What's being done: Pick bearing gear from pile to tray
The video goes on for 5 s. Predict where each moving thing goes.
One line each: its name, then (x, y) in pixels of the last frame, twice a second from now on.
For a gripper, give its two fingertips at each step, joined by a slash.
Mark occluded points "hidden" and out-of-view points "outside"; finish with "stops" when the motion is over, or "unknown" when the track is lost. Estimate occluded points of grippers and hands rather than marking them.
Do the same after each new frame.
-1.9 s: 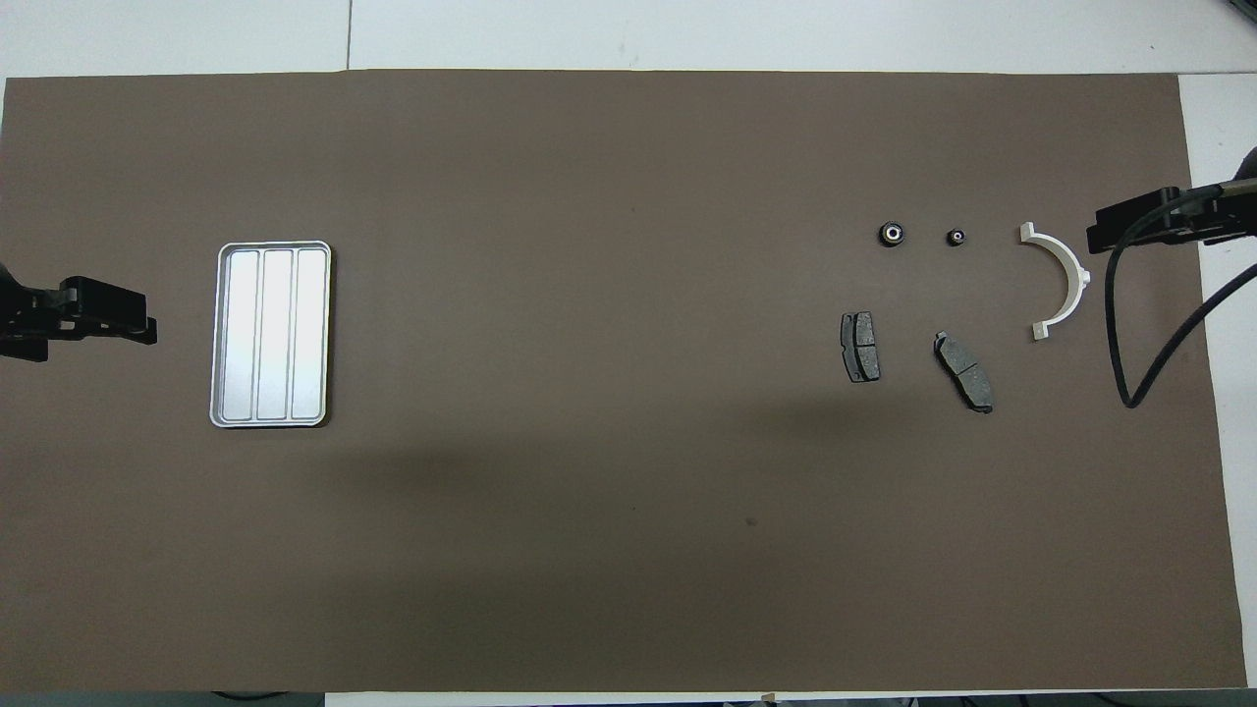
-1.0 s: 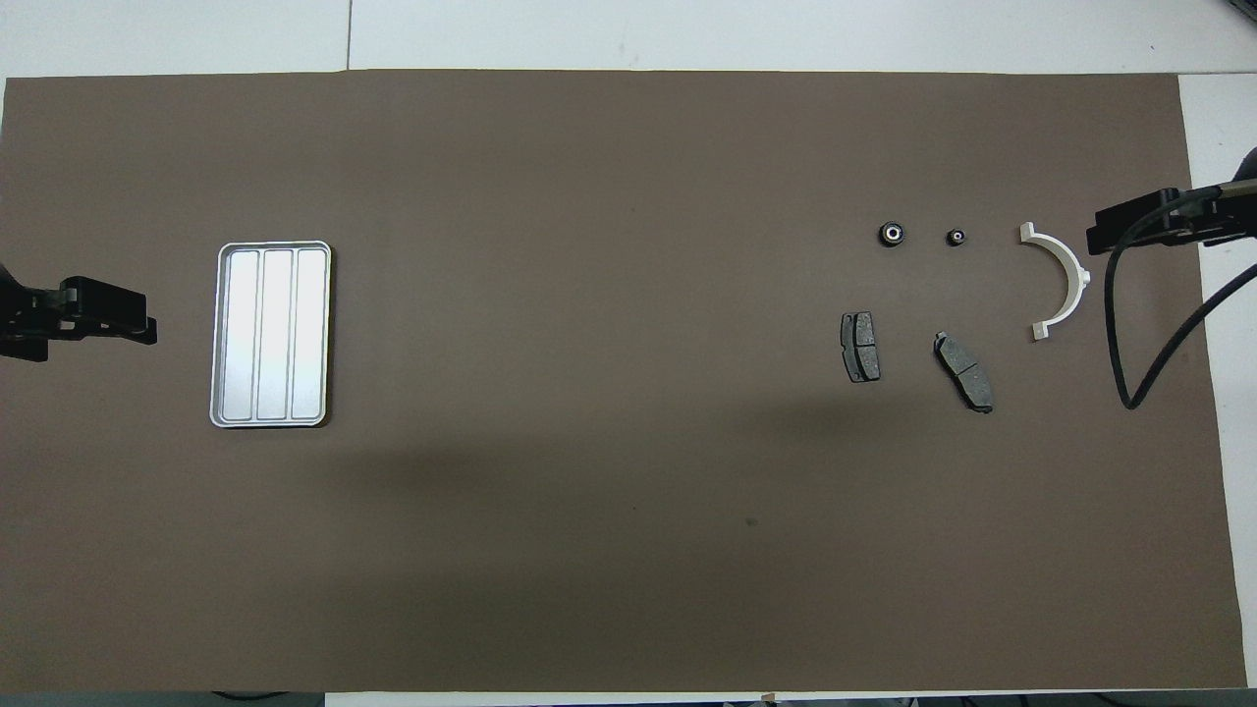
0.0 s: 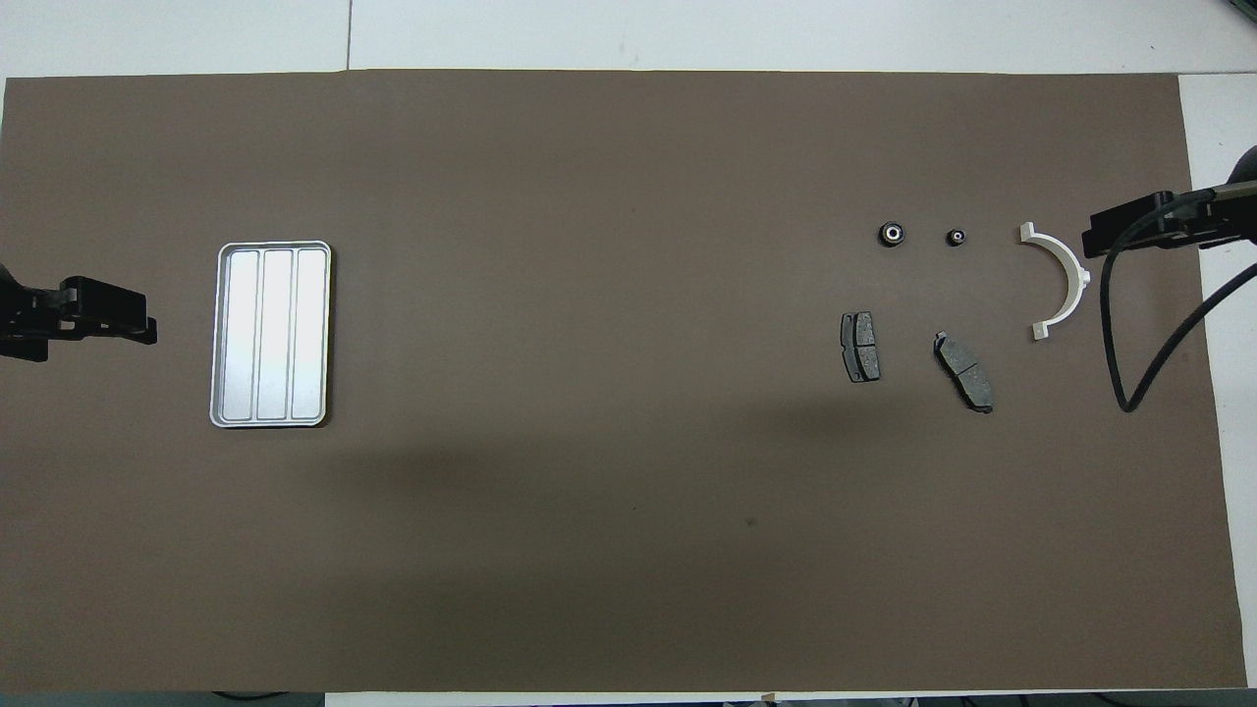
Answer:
robot's right gripper: (1200, 235)/(1092, 244) (1195, 237)/(1087, 246) (1095, 229)/(1002, 238) (986, 213)/(906, 218) (946, 205)/(874, 209) (931, 208)/(864, 213) (925, 223)/(862, 228) (925, 235)/(867, 239) (924, 233)/(869, 237) (920, 237)/(871, 241) (907, 236)/(879, 238)

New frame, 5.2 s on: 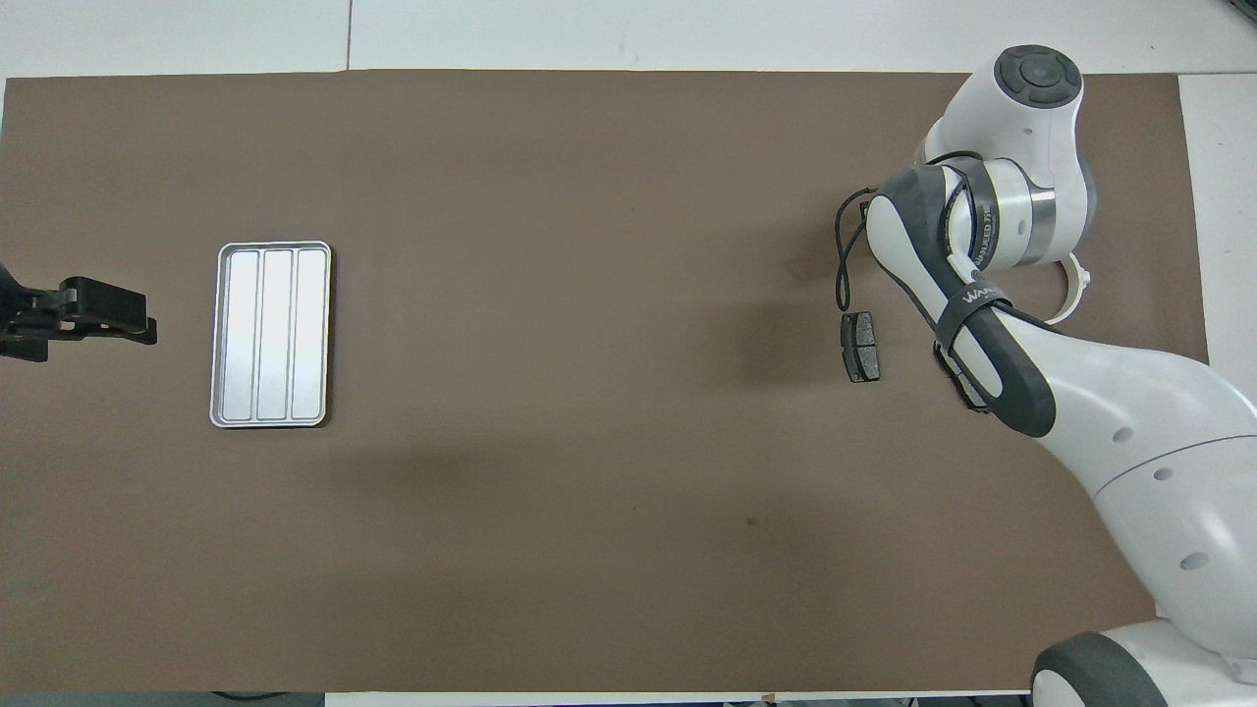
robot's right gripper: (905, 236)/(880, 238) (917, 224)/(891, 226) (896, 216)/(866, 218) (747, 265)/(716, 258) (615, 322)/(589, 306) (566, 353)/(544, 337) (563, 360)/(543, 344) (561, 365)/(542, 350) (574, 360)/(525, 323) (677, 276)/(604, 237) (849, 224)/(766, 205)

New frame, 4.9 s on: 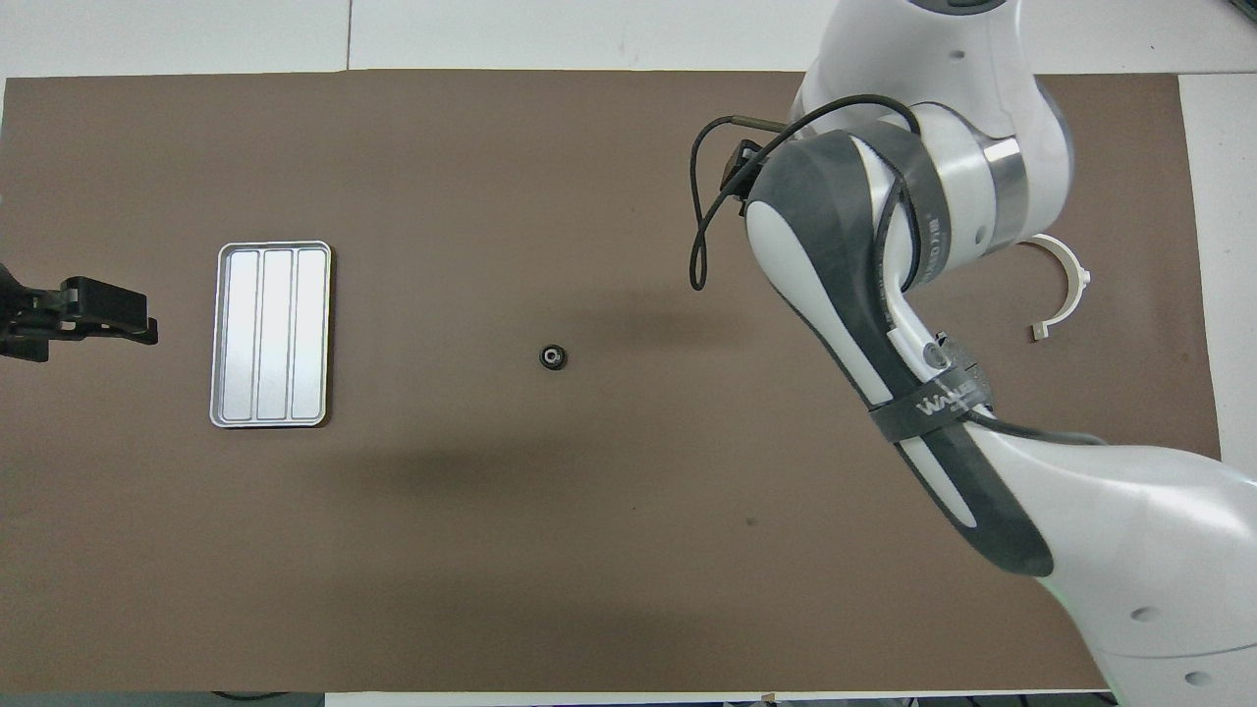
larger black bearing gear: (554, 357) (554, 357) (554, 357) (554, 357) hidden hidden hidden (376, 354) (256, 370) (262, 373) (269, 375)
robot's left gripper: (144, 331)/(40, 348) (206, 316)/(105, 338) (455, 308)/(378, 344) (566, 334)/(506, 367) (571, 341)/(519, 372) (565, 345)/(527, 369) (546, 351)/(525, 364) (364, 349)/(337, 359) (263, 363)/(236, 367) (263, 370)/(237, 369) (273, 373)/(247, 372)
robot's right gripper: (833, 230)/(751, 208) (947, 207)/(864, 203) (967, 214)/(893, 217) (981, 220)/(912, 228) (999, 221)/(936, 231) (1000, 229)/(941, 237) (998, 231)/(944, 238) (991, 244)/(944, 248) (990, 240)/(944, 244) (983, 239)/(949, 242) (976, 239)/(958, 240)

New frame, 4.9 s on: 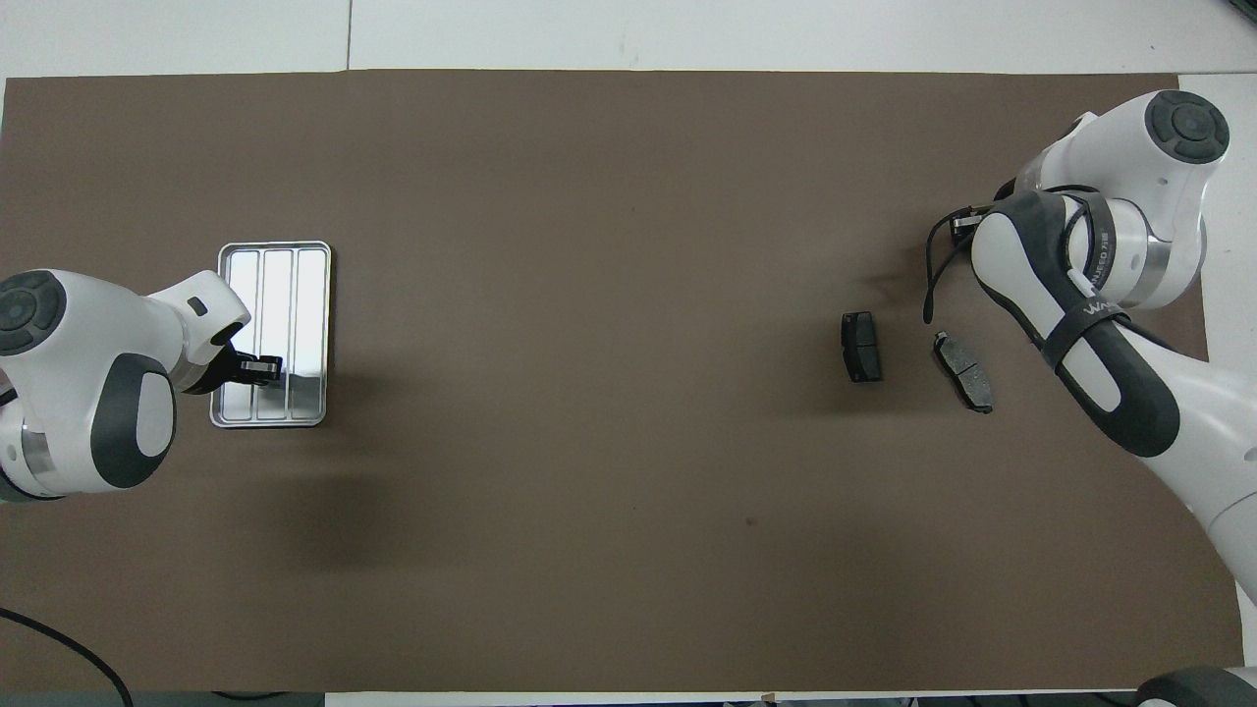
smaller black bearing gear: (955, 238) (949, 236) (941, 234) (878, 232) hidden hidden hidden hidden hidden hidden (550, 363)
robot's left gripper: (271, 373)/(246, 372) (278, 375)/(253, 374) (289, 369)/(222, 367) (278, 340)/(206, 346) (259, 335)/(182, 345) (267, 334)/(190, 346) (271, 334)/(195, 347) (272, 334)/(196, 347) (279, 333)/(203, 348) (353, 321)/(279, 347) (545, 332)/(480, 368)
robot's right gripper: (978, 239)/(956, 241) (975, 240)/(958, 241) (959, 232)/(941, 233) (845, 245)/(824, 241) (664, 309)/(645, 299) (567, 354)/(552, 342) (557, 365)/(543, 354) (554, 371)/(541, 361) (564, 372)/(527, 343) (664, 267)/(593, 221) (933, 197)/(838, 183)

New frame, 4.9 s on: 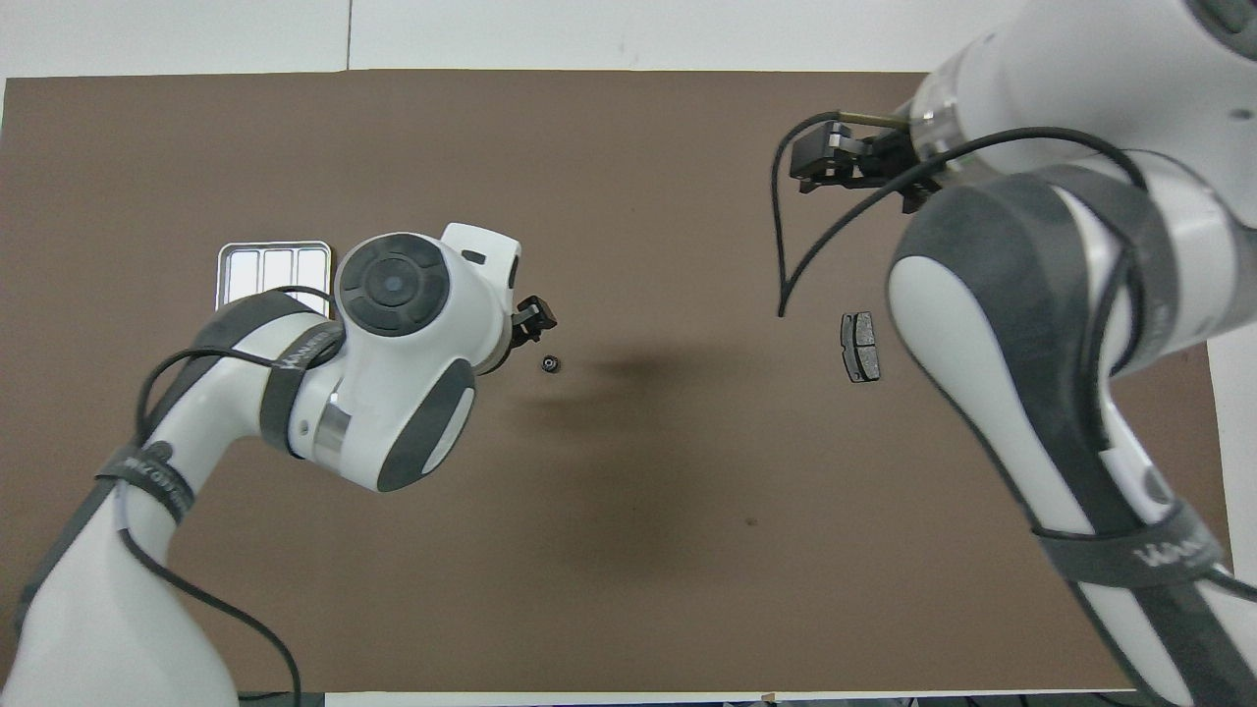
smaller black bearing gear: (550, 363) hidden hidden hidden hidden (306, 320) (292, 316) (281, 315) stops
robot's left gripper: (527, 331)/(461, 366) (574, 347)/(522, 376) (574, 342)/(526, 369) (565, 344)/(528, 365) (533, 351)/(518, 360) (356, 317)/(338, 324) (272, 305)/(254, 309) (283, 307)/(266, 311) (283, 309)/(266, 312) (289, 307)/(250, 316) (230, 311)/(152, 331)
robot's right gripper: (901, 201)/(807, 182) (1079, 196)/(977, 202) (1161, 227)/(1057, 235) (1198, 250)/(1088, 258) (1239, 259)/(1125, 264) (1241, 260)/(1127, 265) (1231, 261)/(1118, 264) stops

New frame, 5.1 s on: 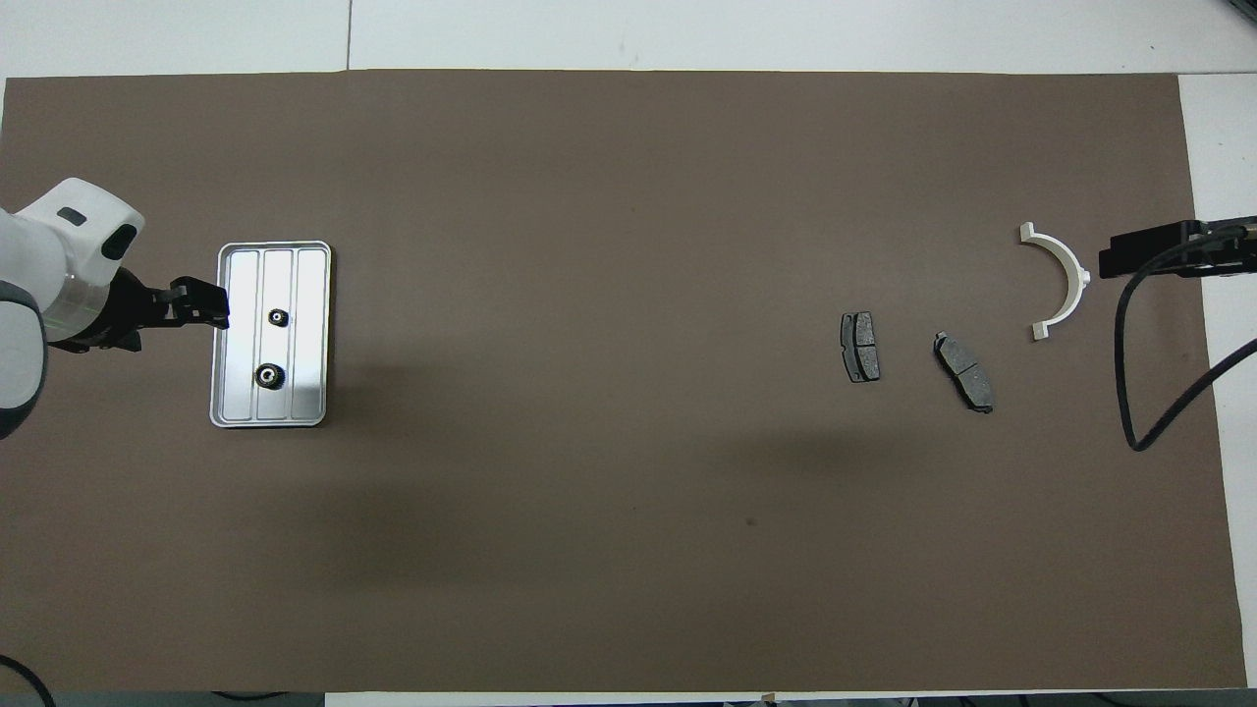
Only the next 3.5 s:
robot's left gripper: (215, 317)/(133, 339) (159, 353)/(62, 378) (162, 355)/(65, 380) (172, 309)/(73, 327) (169, 305)/(69, 322) (164, 304)/(62, 320) (158, 306)/(52, 316) (159, 305)/(52, 315)
robot's right gripper: (1221, 261)/(1108, 264) (1221, 261)/(1108, 264) (1220, 262)/(1108, 265) (1213, 283)/(1101, 286) (1211, 288)/(1100, 290) stops

